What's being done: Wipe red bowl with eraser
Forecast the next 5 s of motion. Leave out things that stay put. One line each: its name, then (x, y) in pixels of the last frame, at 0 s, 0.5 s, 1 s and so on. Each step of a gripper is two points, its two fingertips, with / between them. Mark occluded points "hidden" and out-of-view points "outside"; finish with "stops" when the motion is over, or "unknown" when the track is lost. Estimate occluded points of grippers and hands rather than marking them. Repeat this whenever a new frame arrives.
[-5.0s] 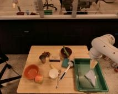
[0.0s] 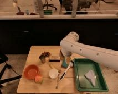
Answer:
robot's right gripper: (66, 63)/(60, 51) (62, 62)/(57, 50) (60, 61)/(55, 50) (58, 61)/(53, 50) (56, 61)/(51, 50) (54, 59)/(51, 53) (52, 57)/(51, 56) (53, 61)/(50, 54) (54, 63)/(51, 52) (54, 63)/(52, 52) (54, 64)/(52, 53)

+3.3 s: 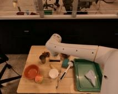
robot's right gripper: (52, 58)/(50, 55) (54, 63)/(50, 53) (54, 63)/(51, 52) (54, 63)/(52, 53) (54, 64)/(52, 53) (54, 64)/(52, 54) (53, 60)/(52, 55) (53, 59)/(53, 55) (54, 62)/(53, 53) (54, 63)/(52, 53) (54, 63)/(52, 54)

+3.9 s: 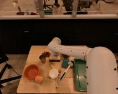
robot's right gripper: (54, 62)/(53, 53) (54, 63)/(52, 53) (54, 63)/(52, 54) (53, 61)/(52, 56) (52, 59)/(52, 57) (52, 61)/(51, 55) (53, 63)/(52, 53) (53, 63)/(52, 54) (54, 63)/(53, 54) (54, 63)/(54, 54) (54, 61)/(54, 57)

